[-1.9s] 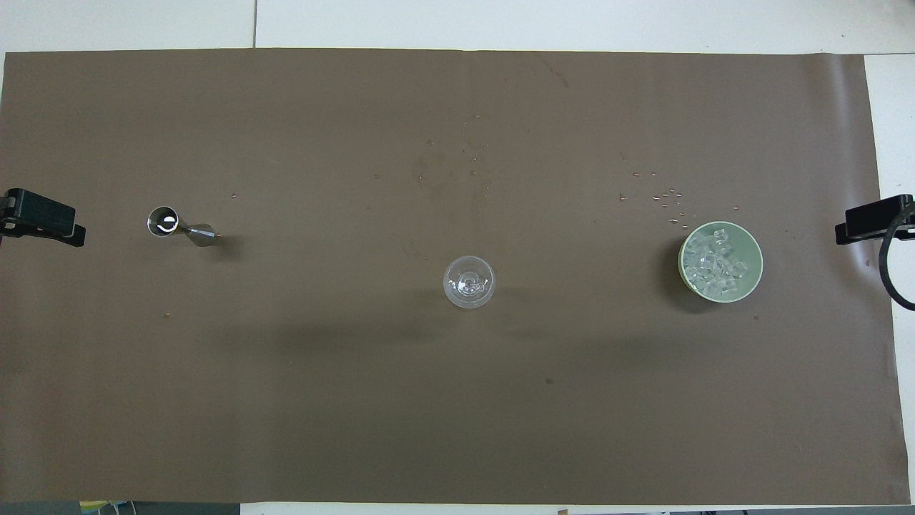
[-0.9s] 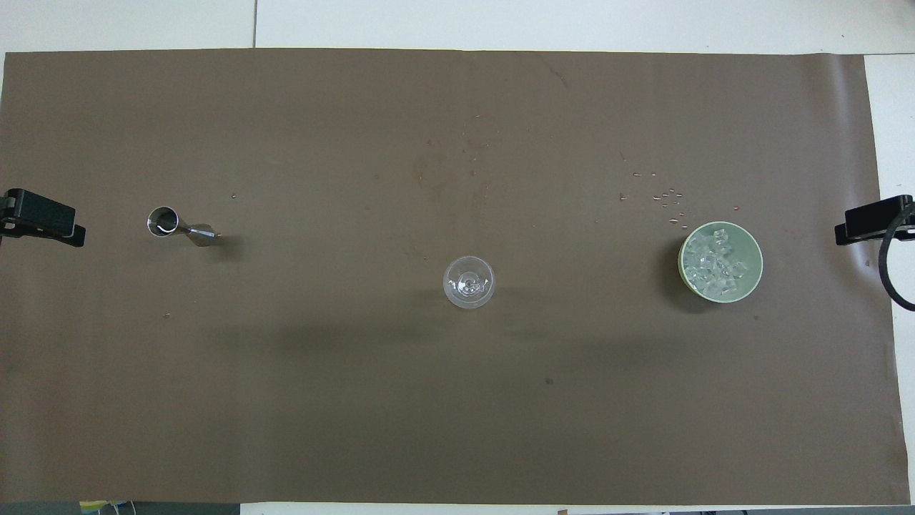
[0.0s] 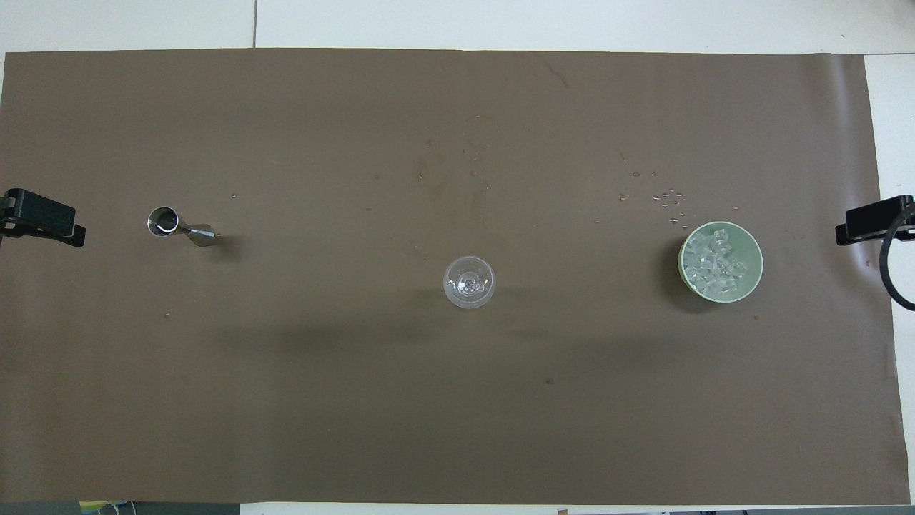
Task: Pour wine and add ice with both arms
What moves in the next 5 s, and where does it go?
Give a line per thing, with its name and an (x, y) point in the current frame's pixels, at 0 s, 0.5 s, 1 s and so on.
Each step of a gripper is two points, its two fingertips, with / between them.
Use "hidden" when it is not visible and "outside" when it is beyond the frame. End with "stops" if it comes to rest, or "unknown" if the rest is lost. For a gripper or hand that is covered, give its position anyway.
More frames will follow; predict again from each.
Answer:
robot's left gripper: (75, 237)/outside (75, 237)/outside (71, 237)/outside (74, 236)/outside (120, 191)/(53, 198) (123, 135)/(89, 188) (118, 143)/(110, 199) (128, 178)/(129, 226) (145, 212)/(151, 258) (148, 218)/(159, 266) (156, 208)/(169, 255)

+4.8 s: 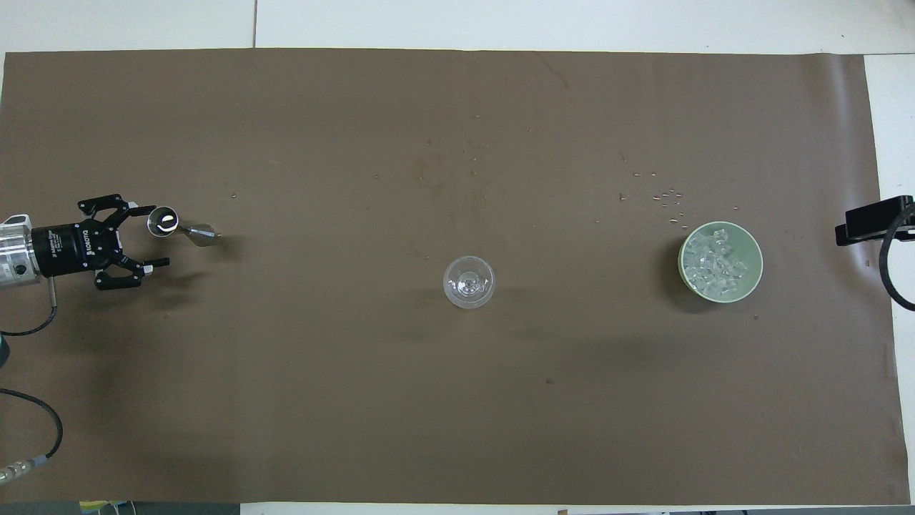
steel jigger: (180, 226) (180, 226) (180, 226) (180, 226) (181, 227) (186, 227) (188, 221) (277, 228) (362, 240) (414, 256) (430, 262)
robot's left gripper: (154, 211)/(166, 258) (171, 208)/(184, 255) (175, 206)/(190, 252) (183, 209)/(196, 252) (192, 218)/(198, 238) (195, 223)/(198, 233) (199, 213)/(201, 226) (288, 225)/(288, 239) (370, 241)/(369, 255) (414, 258)/(413, 272) (417, 255)/(415, 269)

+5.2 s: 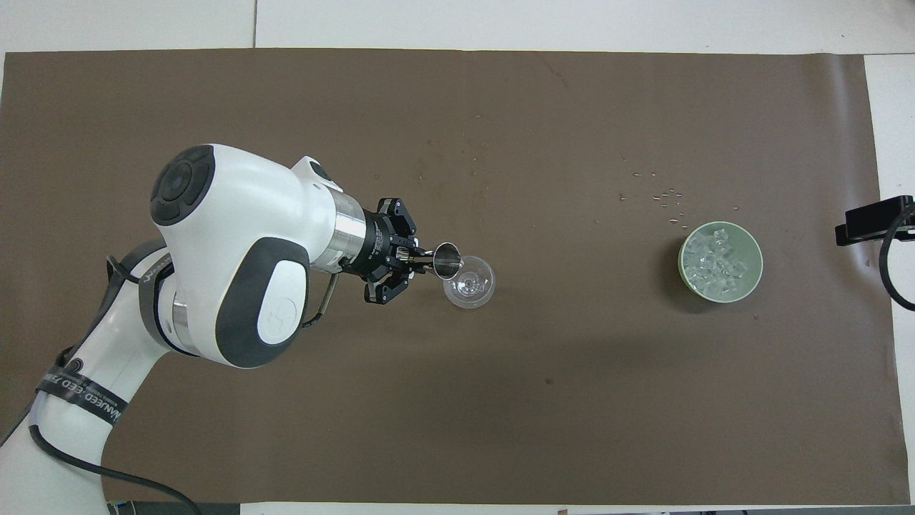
steel jigger: (432, 260) (430, 258) (433, 267) (436, 269) hidden (418, 264) (429, 258) (393, 235) (308, 202) (244, 190) (204, 191)
robot's left gripper: (421, 253)/(419, 267) (414, 247)/(411, 261) (413, 254)/(409, 267) (418, 253)/(414, 266) (419, 252)/(414, 265) (417, 257)/(411, 271) (422, 257)/(417, 271) (389, 225)/(387, 240) (304, 193)/(303, 208) (235, 172)/(238, 186) (217, 188)/(219, 200)
robot's right gripper: outside/(843, 236) outside/(843, 236) outside/(843, 236) outside/(843, 236) outside/(843, 236) outside/(843, 236) outside/(849, 236) outside/(845, 238) (868, 236)/(797, 236) (803, 246)/(746, 247) (763, 237)/(713, 243)

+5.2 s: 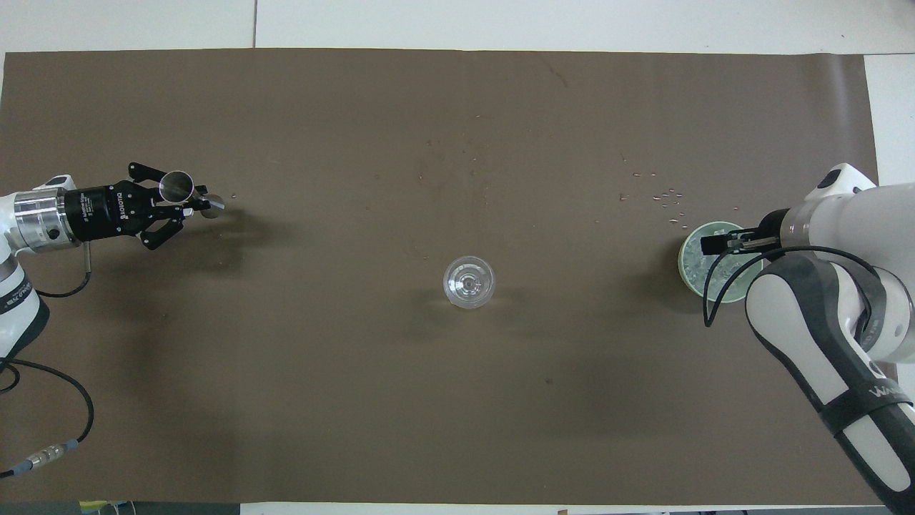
steel jigger: (190, 195) (184, 202) (187, 216) (191, 223) stops
robot's left gripper: (204, 190)/(207, 201) (193, 198)/(196, 209) (201, 213)/(204, 224) (204, 218)/(207, 229) (190, 205)/(200, 250) (156, 202)/(156, 253) (90, 160)/(85, 216) (72, 145)/(50, 202) (80, 140)/(33, 184) (84, 165)/(13, 179) (58, 216)/outside
robot's right gripper: (751, 238)/(704, 244) (742, 247)/(705, 256) (735, 251)/(703, 260) (730, 256)/(700, 265) (728, 257)/(700, 265) (726, 257)/(700, 264) (718, 257)/(694, 264) (719, 257)/(696, 264) (717, 257)/(697, 263) (713, 258)/(702, 262) (718, 247)/(706, 250)

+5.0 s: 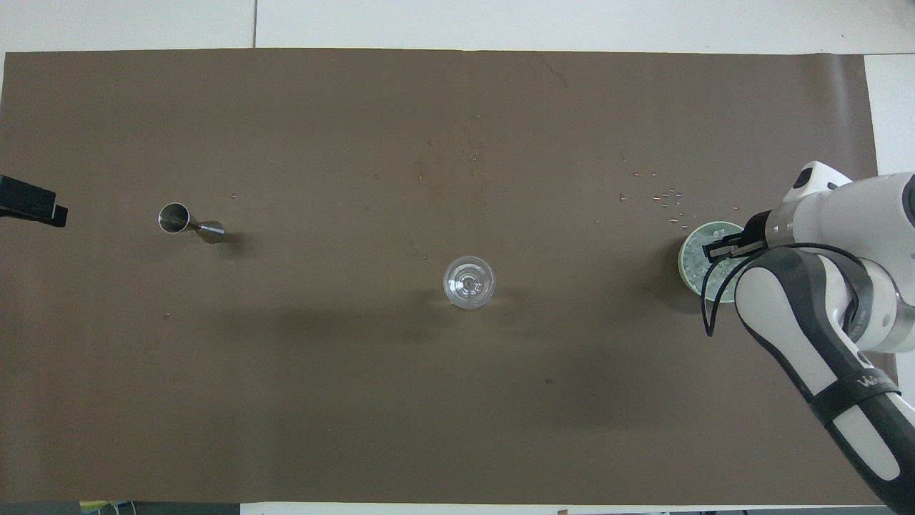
robot's left gripper: (57, 217)/outside (70, 229)/outside (68, 228)/outside (67, 228)/outside (65, 218)/outside (66, 218)/outside (66, 218)/outside (68, 217)/outside (70, 216)/outside (75, 214)/outside (78, 213)/outside
robot's right gripper: (720, 245)/(708, 248) (705, 217)/(691, 220) (570, 234)/(553, 235) (478, 257)/(462, 259) (474, 270)/(458, 271) (479, 275)/(461, 277) (494, 268)/(468, 270) (693, 202)/(631, 200) (869, 218)/(785, 210) (905, 248)/(823, 242) outside/(841, 239)

